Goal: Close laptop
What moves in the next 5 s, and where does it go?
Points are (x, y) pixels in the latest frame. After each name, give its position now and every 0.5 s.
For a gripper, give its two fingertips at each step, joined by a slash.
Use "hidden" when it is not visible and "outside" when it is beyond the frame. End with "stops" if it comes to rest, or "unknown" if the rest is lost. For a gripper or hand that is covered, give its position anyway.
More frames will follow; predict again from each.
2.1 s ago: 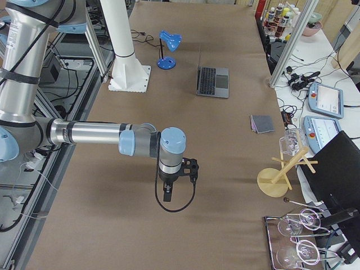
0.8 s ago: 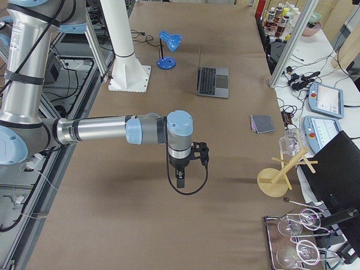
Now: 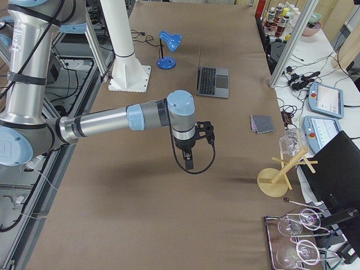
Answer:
robot's left gripper: outside outside outside (210, 14)/(206, 14) (200, 28)/(200, 28) (194, 33)/(194, 33) (190, 43)/(190, 43) (190, 45)/(190, 45) (191, 47)/(191, 47) (194, 47)/(194, 47) (200, 48)/(200, 48)
robot's right gripper: (186, 149)/(190, 167) (193, 141)/(199, 158) (196, 127)/(202, 144) (196, 115)/(197, 122) (188, 103)/(188, 103) (181, 84)/(181, 84) (183, 72)/(183, 72) (189, 65)/(189, 65) (192, 67)/(192, 67) (196, 68)/(196, 68) (199, 69)/(199, 69)

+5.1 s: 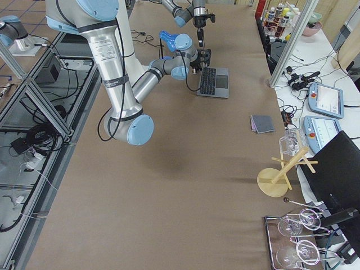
robot's left gripper: (202, 47)/(202, 47) (208, 46)/(208, 46) (214, 48)/(214, 48) (221, 53)/(221, 53) (226, 56)/(226, 56) (227, 62)/(227, 62) (226, 65)/(226, 65) (225, 52)/(225, 52) (224, 31)/(223, 32) (222, 14)/(219, 15) outside/(218, 2)
robot's right gripper: (200, 70)/(200, 70) (205, 71)/(205, 71) (215, 75)/(215, 75) (219, 79)/(219, 79) (221, 82)/(221, 82) (222, 90)/(222, 90) (223, 88)/(223, 88) (229, 91)/(229, 91) (233, 111)/(233, 117) (220, 141)/(223, 156) (210, 161)/(212, 179)

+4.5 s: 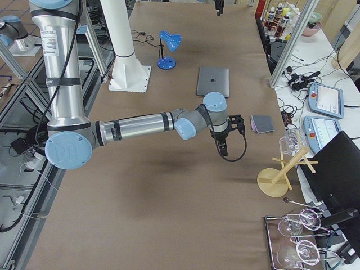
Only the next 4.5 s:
robot's left gripper: (222, 15)/(219, 17) outside/(218, 3) outside outside outside outside stops
robot's right gripper: (221, 138)/(224, 154) (211, 160)/(213, 178) (194, 169)/(194, 188) (185, 175)/(184, 194) (182, 177)/(180, 196) stops

